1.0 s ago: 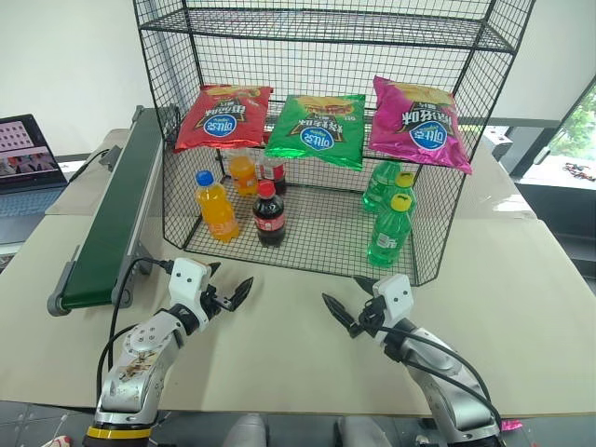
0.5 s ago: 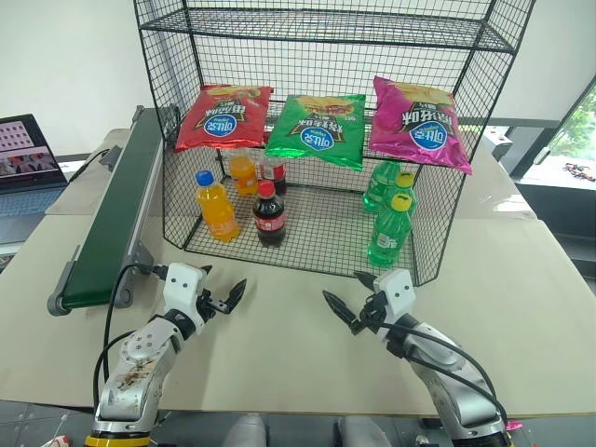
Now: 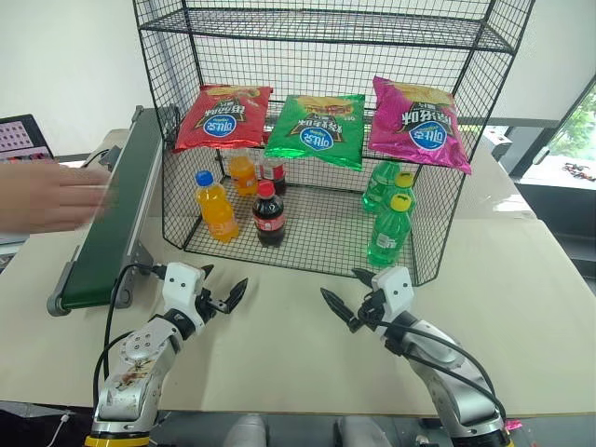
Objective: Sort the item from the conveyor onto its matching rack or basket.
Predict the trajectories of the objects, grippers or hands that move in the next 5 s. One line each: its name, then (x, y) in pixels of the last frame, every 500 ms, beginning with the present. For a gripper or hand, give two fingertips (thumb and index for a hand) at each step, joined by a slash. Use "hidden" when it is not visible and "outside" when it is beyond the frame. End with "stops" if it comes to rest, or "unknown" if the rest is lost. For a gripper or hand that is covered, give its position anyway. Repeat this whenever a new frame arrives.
cola bottle with red cap: (269, 215) (271, 213) (72, 60) (139, 94) (127, 113) (115, 136) (104, 161) (90, 188) (70, 226) (56, 259) (147, 218)
left gripper: (214, 264)/(248, 277) (216, 264)/(249, 277) (217, 260)/(250, 276) (216, 260)/(250, 275) (150, 242)/(194, 254) (86, 235)/(136, 235) (50, 235)/(103, 228) (27, 237)/(82, 225) (31, 238)/(83, 229) (39, 243)/(82, 236) (136, 210)/(180, 207)
right gripper: (351, 269)/(320, 288) (349, 266)/(318, 286) (348, 267)/(317, 286) (347, 268)/(317, 287) (342, 251)/(316, 277) (300, 224)/(282, 264) (260, 203)/(249, 253) (235, 190)/(229, 249) (234, 190)/(229, 249) (234, 189)/(227, 249) (296, 222)/(274, 259)
human hand: (65, 167)/(112, 175) (258, 184)/(291, 199) (63, 34)/(89, 48) (134, 73)/(153, 75) outside outside outside outside outside outside outside

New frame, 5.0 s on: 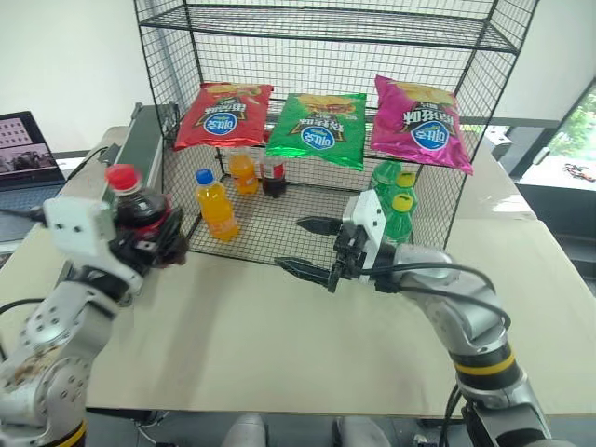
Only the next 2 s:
cola bottle with red cap: (147, 218) (258, 209) (278, 210) (273, 218) (271, 216)
left gripper: (136, 210)/(180, 207) (246, 201)/(281, 204) (265, 206)/(300, 210) (257, 216)/(296, 223) (243, 231)/(277, 245)
right gripper: (296, 222)/(274, 259) (322, 219)/(290, 245) (330, 221)/(294, 241) (332, 218)/(296, 237) (326, 222)/(292, 243)

